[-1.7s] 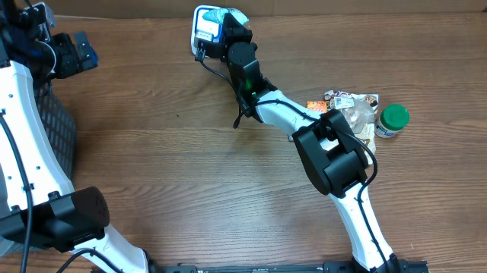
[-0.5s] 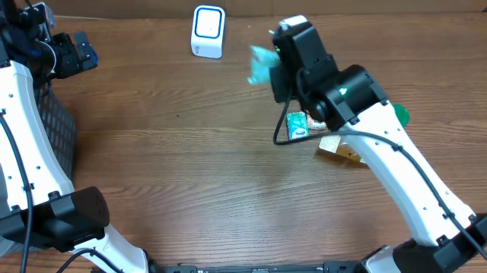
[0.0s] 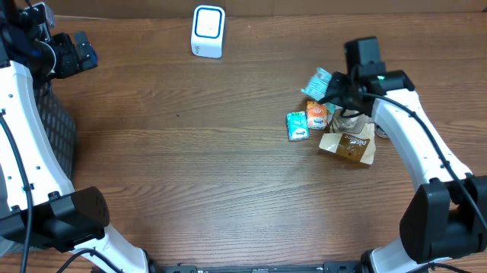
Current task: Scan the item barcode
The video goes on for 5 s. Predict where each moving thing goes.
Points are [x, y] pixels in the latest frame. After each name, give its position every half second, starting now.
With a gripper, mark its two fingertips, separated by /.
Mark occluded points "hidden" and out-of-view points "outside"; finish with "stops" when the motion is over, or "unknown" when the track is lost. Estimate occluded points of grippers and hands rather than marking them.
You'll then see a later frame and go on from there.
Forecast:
light teal plastic packet: [320, 88] [325, 106] [328, 111] stops
robot's right gripper: [336, 95]/[336, 95] [332, 107]/[351, 115] [316, 101]/[346, 109] [330, 119]/[367, 125] [333, 123]/[371, 129] [336, 124]/[375, 128] [360, 133]/[403, 130] [351, 147]/[389, 142] [340, 154]/[376, 152] stops

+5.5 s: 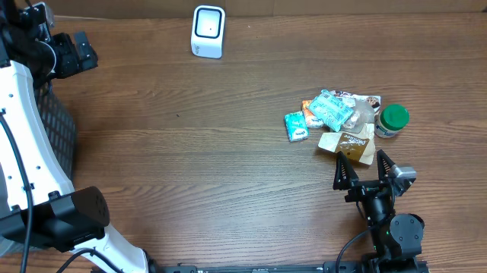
robot's left gripper: [56, 73]/[97, 57] [61, 43]/[111, 36] [77, 91]/[130, 89] [103, 148]/[149, 144] [107, 165]/[149, 156] stops

